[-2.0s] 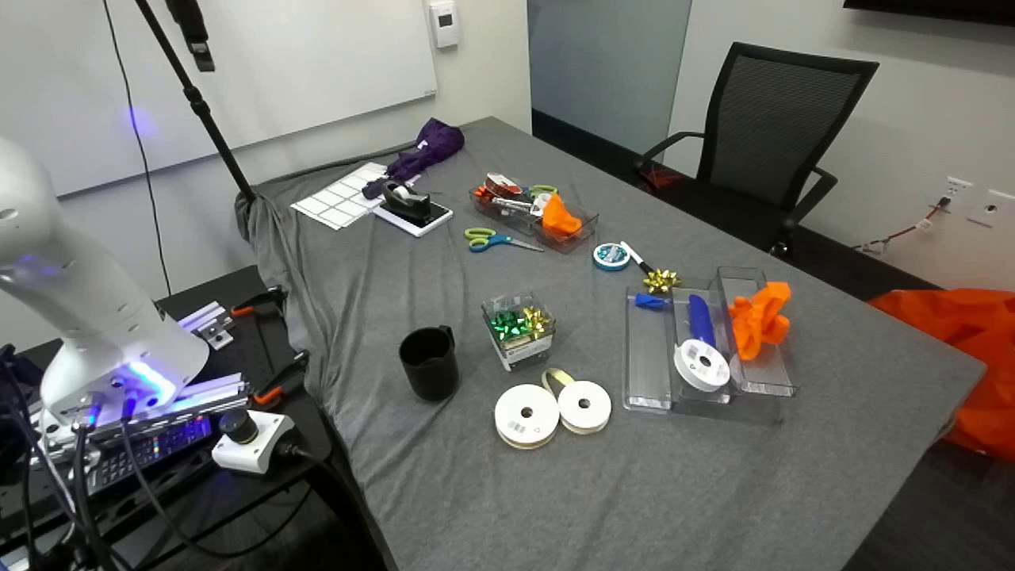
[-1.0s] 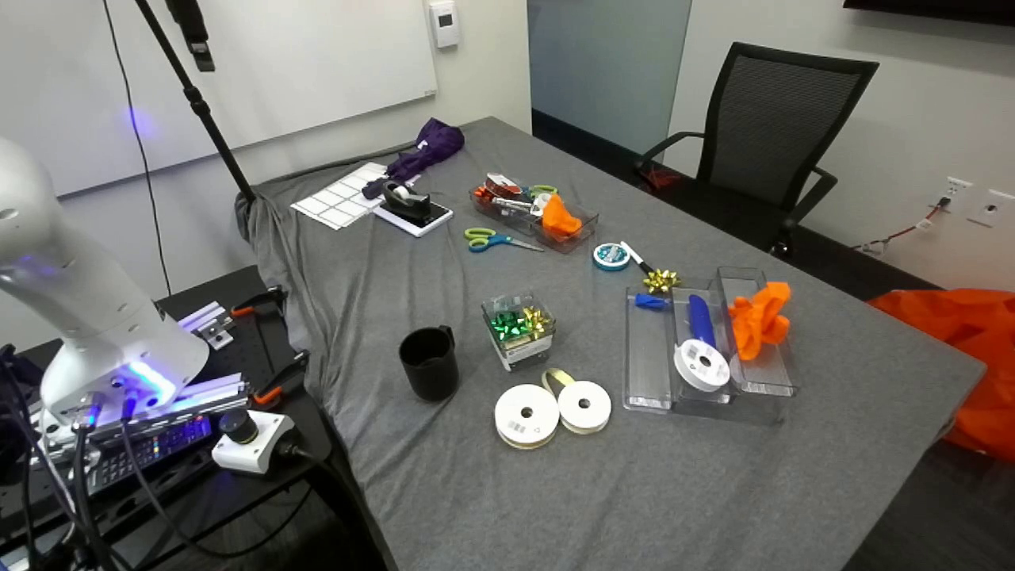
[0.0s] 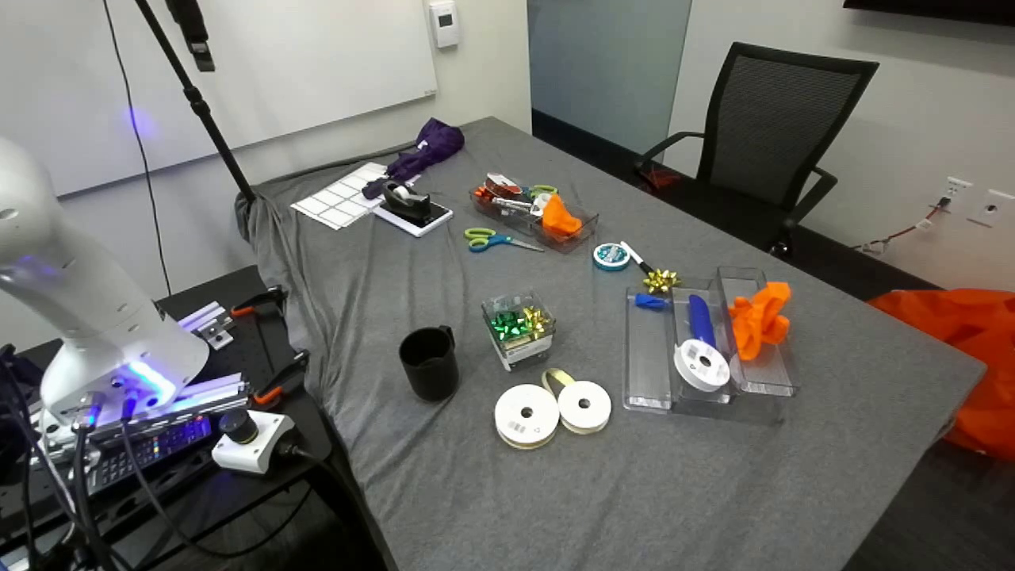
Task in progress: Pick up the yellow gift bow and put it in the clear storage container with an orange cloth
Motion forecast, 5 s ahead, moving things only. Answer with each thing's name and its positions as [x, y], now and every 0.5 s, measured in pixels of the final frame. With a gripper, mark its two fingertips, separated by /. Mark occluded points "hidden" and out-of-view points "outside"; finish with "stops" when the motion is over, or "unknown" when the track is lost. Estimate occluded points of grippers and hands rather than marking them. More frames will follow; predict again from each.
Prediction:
gripper: [211, 67]/[200, 51] [211, 67]/[200, 51] [211, 67]/[200, 51] [211, 67]/[200, 51] [211, 67]/[200, 51] [211, 67]/[200, 51] [216, 66]/[205, 51] [273, 70]/[259, 52] [361, 111]/[347, 87] [413, 160]/[398, 134] [445, 168]/[426, 143]

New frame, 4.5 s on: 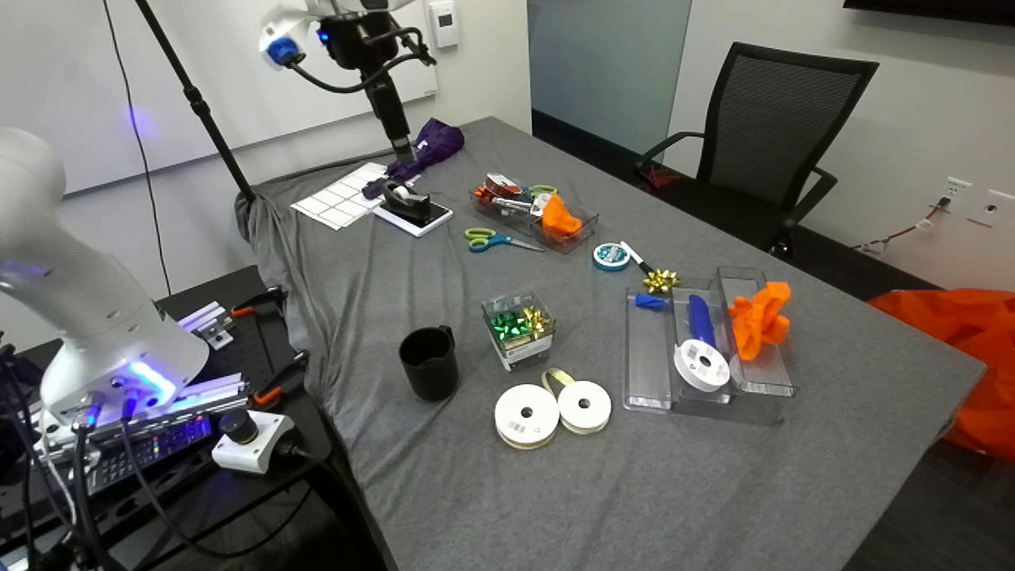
gripper: [408, 158]/[394, 133] [445, 168]/[426, 143] [449, 179]/[428, 152] [481, 229]/[457, 197] [518, 259]/[495, 227] [536, 282]/[523, 264] [542, 304]/[541, 303] [543, 303]/[542, 303] [543, 310]/[535, 300] [532, 317]/[522, 304] [530, 318]/[528, 315]

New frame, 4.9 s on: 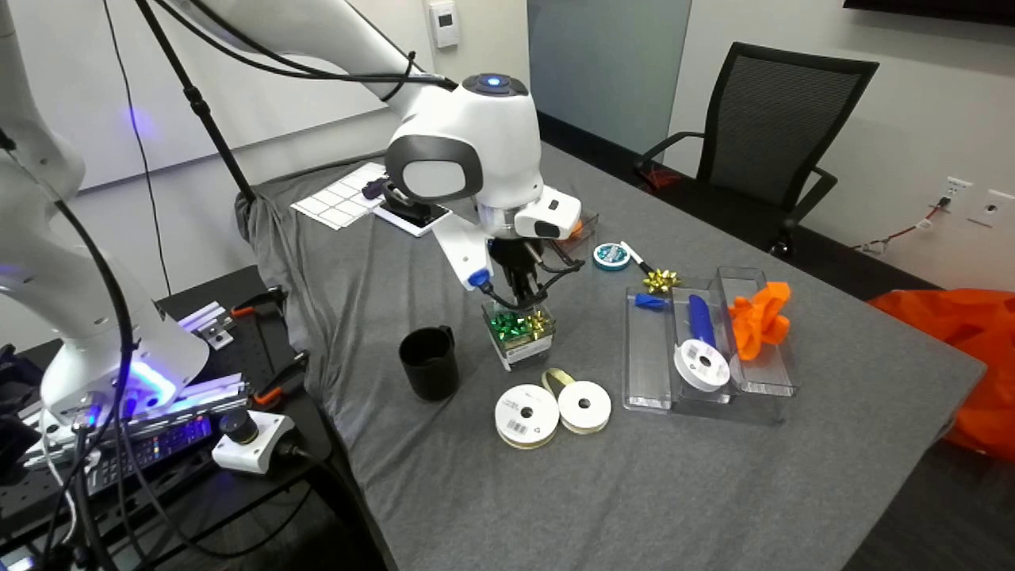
gripper: [528, 316]/[526, 313] [536, 329]/[529, 318] [536, 328]/[536, 327] [537, 326]/[537, 325] [536, 306]/[536, 305] [535, 298]/[531, 292] [536, 318]/[522, 293] [537, 327]/[519, 297] [534, 322]/[526, 308] [545, 331]/[529, 303] [546, 339]/[539, 326]

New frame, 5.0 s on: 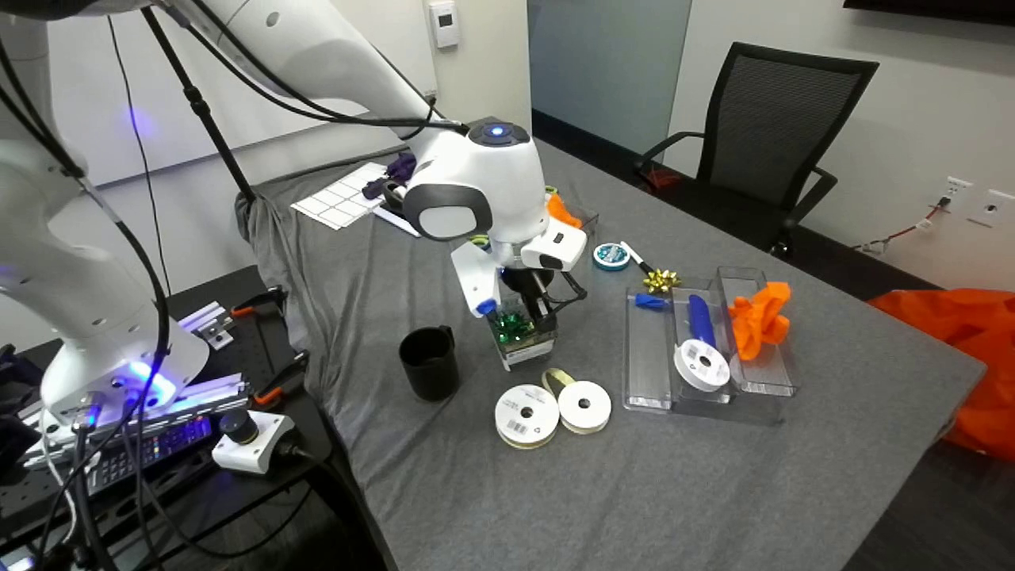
yellow gift bow: [538, 330] [529, 320] [518, 289] [519, 228] [527, 187] [528, 169] [528, 172] [527, 184] [527, 197] [493, 216] [463, 240]
gripper: [546, 339]/[539, 326] [542, 326]/[542, 325] [525, 293]/[525, 292] [521, 221]/[521, 220] [535, 170]/[534, 169] [537, 166]/[537, 166] [527, 159]/[527, 159] [538, 195]/[538, 195] [539, 197]/[539, 197] [533, 204]/[533, 197] [538, 203]/[535, 181]

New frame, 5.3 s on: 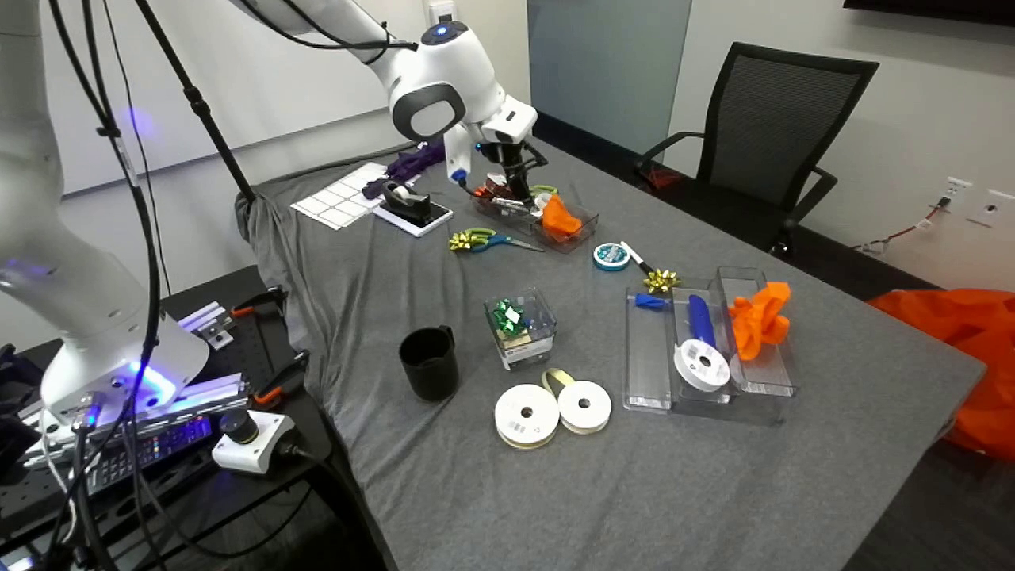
yellow gift bow: [462, 241] [462, 241] [462, 241] [462, 241] [462, 241] [463, 243] [470, 223] [495, 207] [523, 192] [525, 195] [522, 201]
gripper: [532, 204]/[524, 176] [505, 213]/[493, 185] [472, 229]/[462, 201] [466, 241]/[459, 216] [470, 254]/[465, 232] [473, 252]/[470, 242] [480, 231]/[479, 230] [504, 189]/[504, 188] [536, 192]/[536, 191] [541, 211]/[541, 211] [531, 211]/[532, 210]

